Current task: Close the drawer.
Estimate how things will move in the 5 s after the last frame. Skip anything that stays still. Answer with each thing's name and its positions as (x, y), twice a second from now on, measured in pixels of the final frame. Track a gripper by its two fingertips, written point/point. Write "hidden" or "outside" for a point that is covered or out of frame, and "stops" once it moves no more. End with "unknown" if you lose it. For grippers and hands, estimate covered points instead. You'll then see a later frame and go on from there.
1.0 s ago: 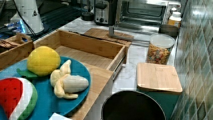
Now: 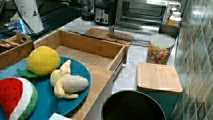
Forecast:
wooden drawer: (82, 51) (82, 51) (82, 51) (82, 51) (82, 51) (80, 53) (75, 58) (66, 68) (56, 78) (53, 82) (53, 82)
black robot gripper: (111, 14)/(112, 13) (110, 20)/(112, 19) (109, 26)/(111, 25) (106, 32)/(107, 31) (101, 39)/(102, 38) (99, 41)/(100, 40) (95, 44)/(96, 43) (87, 52)/(89, 51) (79, 59)/(81, 58) (76, 62)/(78, 61) (76, 62)/(78, 61)

